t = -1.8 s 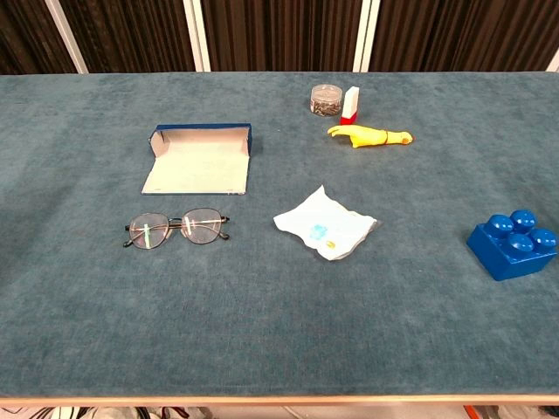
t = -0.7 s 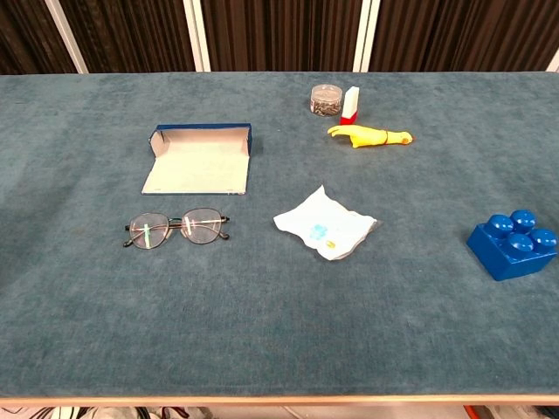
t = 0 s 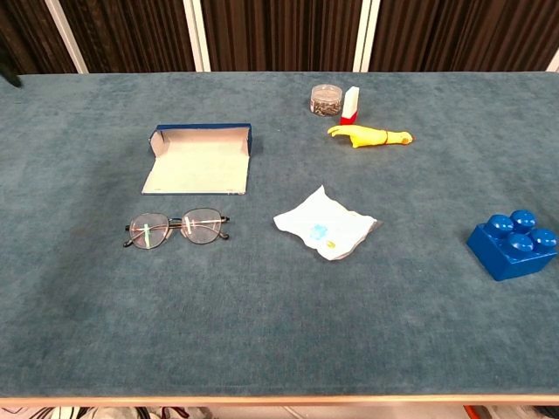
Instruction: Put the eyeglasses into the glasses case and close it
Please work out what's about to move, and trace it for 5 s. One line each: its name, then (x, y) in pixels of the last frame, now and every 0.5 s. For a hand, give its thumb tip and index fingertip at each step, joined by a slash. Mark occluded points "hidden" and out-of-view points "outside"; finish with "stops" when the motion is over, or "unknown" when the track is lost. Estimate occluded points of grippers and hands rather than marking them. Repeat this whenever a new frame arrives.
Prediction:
wire-frame eyeglasses: (176, 228) (176, 228) (176, 228) (176, 228) (176, 228) (176, 227) (172, 227) (167, 226) (164, 220) (169, 192) (182, 159)
five-fingered robot hand: (19, 85)/(14, 57) (128, 191)/(142, 165) (151, 205)/(161, 182) (170, 217)/(176, 198) (171, 221)/(175, 206) (173, 223)/(174, 211) (175, 224)/(175, 216) (170, 224)/(170, 216) (166, 217)/(166, 211) (168, 190)/(168, 184) (179, 158)/(179, 152)

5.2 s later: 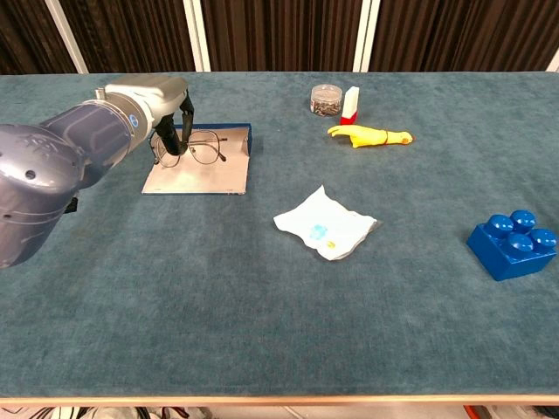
five-fingered robot hand: (185, 148)/(185, 141) (189, 142)/(189, 136) (186, 145)/(186, 138) (193, 146)/(193, 139) (193, 147)/(193, 141) (198, 150)/(197, 140) (199, 140)/(204, 113) (168, 147)/(181, 113) (173, 169)/(189, 131) (176, 182)/(192, 142) (178, 183)/(194, 143)

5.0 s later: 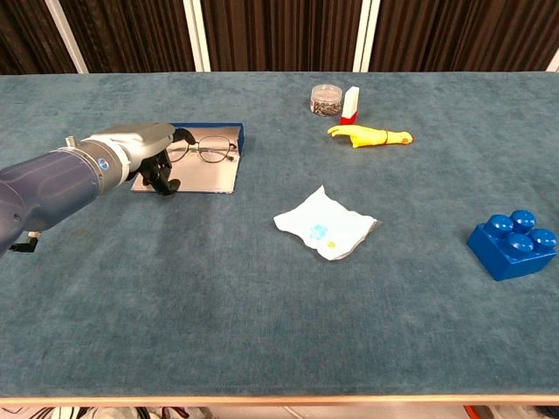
wire-frame eyeglasses: (195, 148) (195, 148) (197, 145) (194, 143) (197, 142) (201, 140) (204, 140) (204, 140) (204, 140) (204, 140) (207, 135)
five-fingered robot hand: (178, 183)/(194, 143) (181, 183)/(197, 144) (183, 182)/(197, 141) (181, 181)/(192, 141) (186, 177)/(199, 141) (190, 176)/(204, 139) (191, 179)/(206, 136) (180, 196)/(198, 145) (172, 205)/(196, 150) (177, 197)/(202, 149) (183, 189)/(202, 154)

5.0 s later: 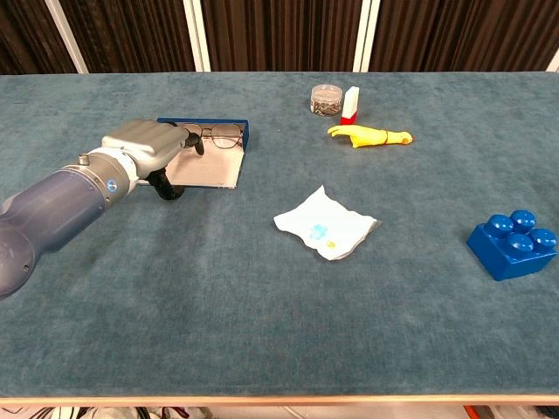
wire-frame eyeglasses: (207, 135) (209, 131) (211, 126) (212, 124) (212, 124) (212, 125) (205, 133) (184, 151) (169, 157) hidden hidden
blue glasses case: (195, 153) (198, 144) (200, 135) (202, 131) (203, 130) (202, 131) (195, 137) (174, 151) (160, 156) (162, 153) (164, 154)
five-fingered robot hand: (183, 189)/(202, 154) (185, 177)/(201, 152) (179, 164)/(190, 148) (178, 154)/(187, 140) (182, 151)/(189, 140) (184, 149)/(188, 139) (173, 151)/(177, 139) (145, 153)/(151, 140) (140, 147)/(146, 132) (153, 140)/(159, 125) (157, 139)/(166, 122)

